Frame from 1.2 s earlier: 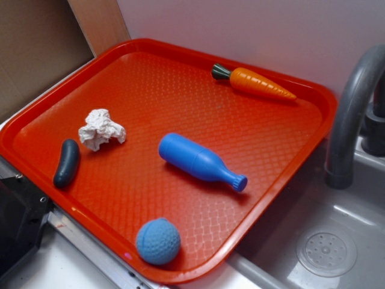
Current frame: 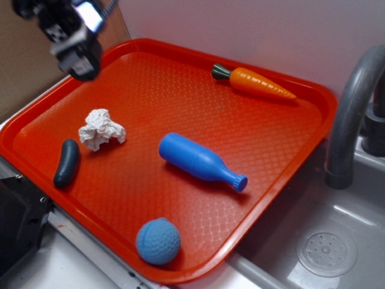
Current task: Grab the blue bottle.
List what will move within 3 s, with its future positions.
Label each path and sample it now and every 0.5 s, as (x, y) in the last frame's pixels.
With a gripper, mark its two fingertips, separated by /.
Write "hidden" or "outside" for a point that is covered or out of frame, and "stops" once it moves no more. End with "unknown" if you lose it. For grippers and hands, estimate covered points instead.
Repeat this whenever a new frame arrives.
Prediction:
blue plastic bottle: (199, 161) (199, 161) (199, 161) (201, 162) (204, 162) (200, 148) (182, 104)
robot's right gripper: (104, 21)/(105, 52) (165, 57)/(142, 94) (191, 87)/(164, 121) (202, 126)/(172, 160) (204, 143)/(180, 173) (195, 140)/(179, 169) (137, 53)/(143, 81)

